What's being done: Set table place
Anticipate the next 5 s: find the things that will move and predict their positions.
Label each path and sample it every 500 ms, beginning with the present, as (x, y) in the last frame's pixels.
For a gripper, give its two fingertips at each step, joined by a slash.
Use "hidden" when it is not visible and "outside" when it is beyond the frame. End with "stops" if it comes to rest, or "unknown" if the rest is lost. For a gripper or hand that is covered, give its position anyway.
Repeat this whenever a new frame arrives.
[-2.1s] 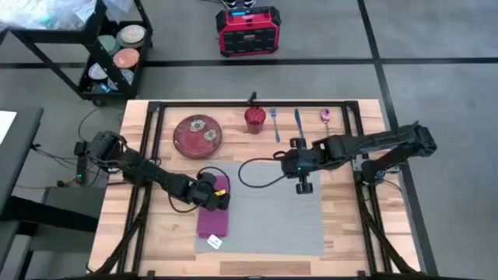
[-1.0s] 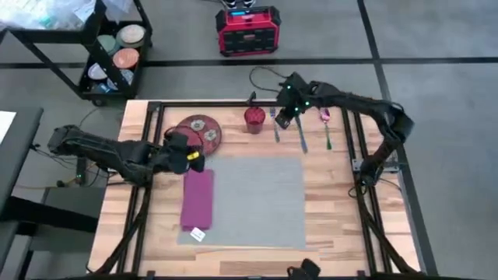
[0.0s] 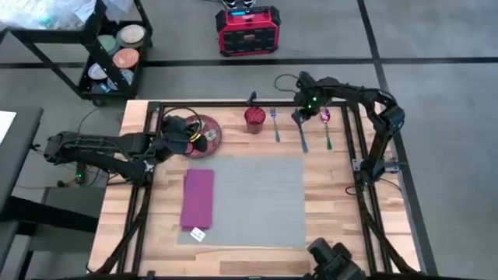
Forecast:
iridescent blue knife: (301, 131) (298, 136) (296, 141) (293, 147) (290, 151) (288, 156) (288, 156) (288, 156) (288, 156) (287, 157) (288, 161)
red cup: (255, 120) (253, 122) (251, 123) (248, 126) (243, 130) (239, 134) stops
left gripper: (191, 149)/(188, 144) (191, 149)/(188, 144) (191, 149)/(188, 144) (191, 149)/(188, 144) (191, 149)/(188, 144) (191, 149)/(188, 144) (197, 158)/(194, 152) (205, 167)/(202, 161) stops
right gripper: (296, 125)/(303, 124) (295, 133)/(300, 131) (293, 140)/(297, 138) (291, 146)/(294, 142) (288, 148)/(292, 142) (286, 151)/(289, 142) (285, 146)/(288, 137) (287, 154)/(290, 145) (288, 159)/(291, 150) (287, 161)/(289, 153) (289, 163)/(289, 158)

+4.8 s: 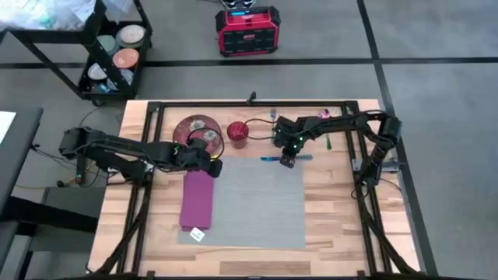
iridescent blue knife: (286, 158) (289, 165) (291, 164) (291, 164) (296, 176) (300, 183) (300, 184) (300, 185) (300, 188) (294, 195) (294, 195)
left gripper: (207, 170)/(204, 164) (209, 168)/(206, 163) (220, 180)/(218, 175) (225, 185)/(224, 180) stops
right gripper: (286, 160)/(288, 156) (292, 167)/(292, 163) (291, 166)/(292, 160) (287, 165)/(289, 160) (289, 175)/(290, 170) (303, 180)/(303, 171) (307, 191)/(307, 182) (304, 193)/(305, 185) (301, 195)/(303, 188) (299, 202)/(300, 193) (303, 208)/(303, 198)

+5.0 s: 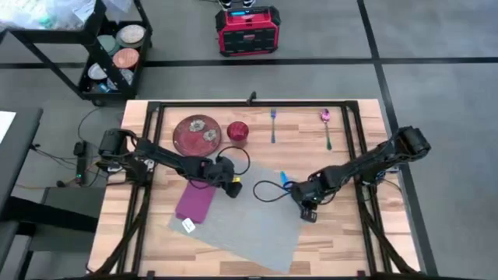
right gripper: (303, 208)/(303, 198) (305, 210)/(303, 201) (301, 216)/(300, 208) (303, 208)/(302, 198) (300, 198)/(301, 190) stops

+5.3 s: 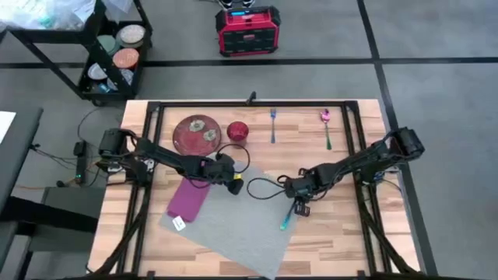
iridescent blue knife: (293, 205) (291, 208) (291, 208) (291, 208) (291, 208) (291, 208) (288, 211) (284, 216) (281, 221) stops

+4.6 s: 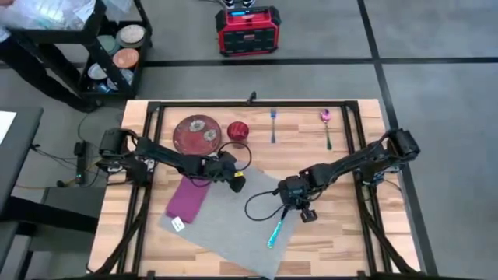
gray placemat: (235, 212) (234, 212) (234, 212) (234, 212) (236, 207) (240, 200) (243, 200) (244, 202) (244, 202) (247, 202) (248, 202)
purple folded napkin: (191, 194) (191, 194) (191, 194) (191, 194) (193, 190) (197, 190) (199, 192) (199, 194) stops
iridescent blue knife: (281, 222) (281, 222) (281, 222) (281, 222) (282, 219) (287, 207) (290, 203) stops
right gripper: (295, 206)/(293, 198) (300, 207)/(297, 198) (303, 205)/(300, 196) (302, 206)/(299, 196) (296, 203)/(293, 194) (294, 200)/(292, 191) (295, 199)/(294, 191) (297, 199)/(295, 190) (296, 198)/(294, 189) (291, 197)/(289, 187) (293, 202)/(292, 191)

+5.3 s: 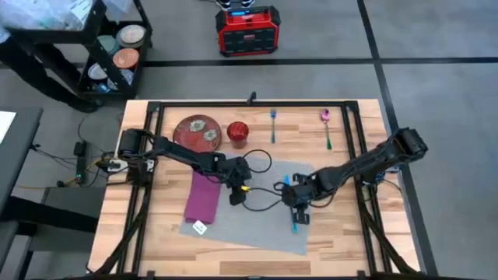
right gripper: (296, 209)/(295, 198) (303, 222)/(302, 211) (303, 227)/(303, 215) (303, 226)/(303, 214) (300, 222)/(297, 211) (306, 227)/(303, 216) (310, 225)/(306, 214) (314, 223)/(309, 212) (313, 227)/(309, 216) (310, 232)/(307, 222) (306, 228)/(302, 218)

